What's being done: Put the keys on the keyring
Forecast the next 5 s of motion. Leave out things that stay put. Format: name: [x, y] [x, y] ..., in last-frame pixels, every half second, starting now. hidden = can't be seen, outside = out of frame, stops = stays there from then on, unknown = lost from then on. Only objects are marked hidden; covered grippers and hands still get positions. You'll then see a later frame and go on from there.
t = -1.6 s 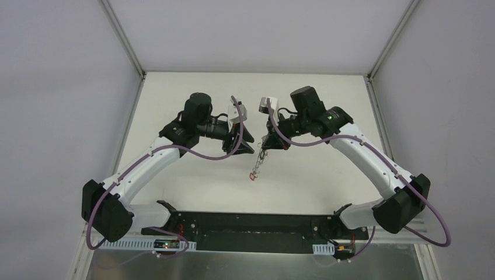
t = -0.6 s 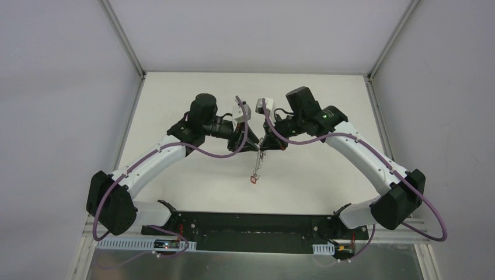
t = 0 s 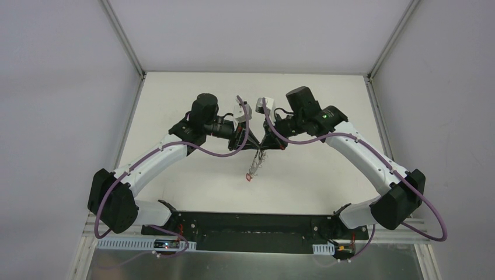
key with red tag: [249, 177] [252, 179] [253, 178] [250, 179] [252, 179] [256, 177] [260, 176] [255, 176] [252, 176] [249, 174] [254, 176]

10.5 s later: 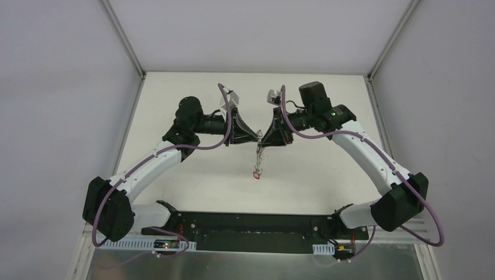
key with red tag: [257, 175] [253, 172] [251, 173] [245, 169] [246, 168] [247, 169] [248, 169] stops

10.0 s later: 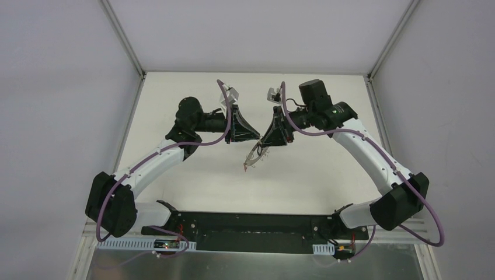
key with red tag: [245, 167] [253, 173] [248, 173] [251, 172] [251, 174] [252, 174] [252, 174] [251, 175] [249, 174] [247, 172] [245, 169]

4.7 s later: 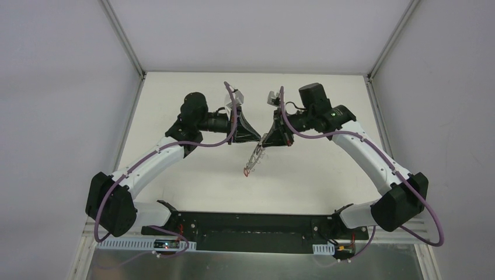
key with red tag: [246, 172] [244, 169] [245, 169] [257, 171] [266, 173] [261, 172] [252, 174] [249, 176] [249, 173] [249, 172] [246, 176]

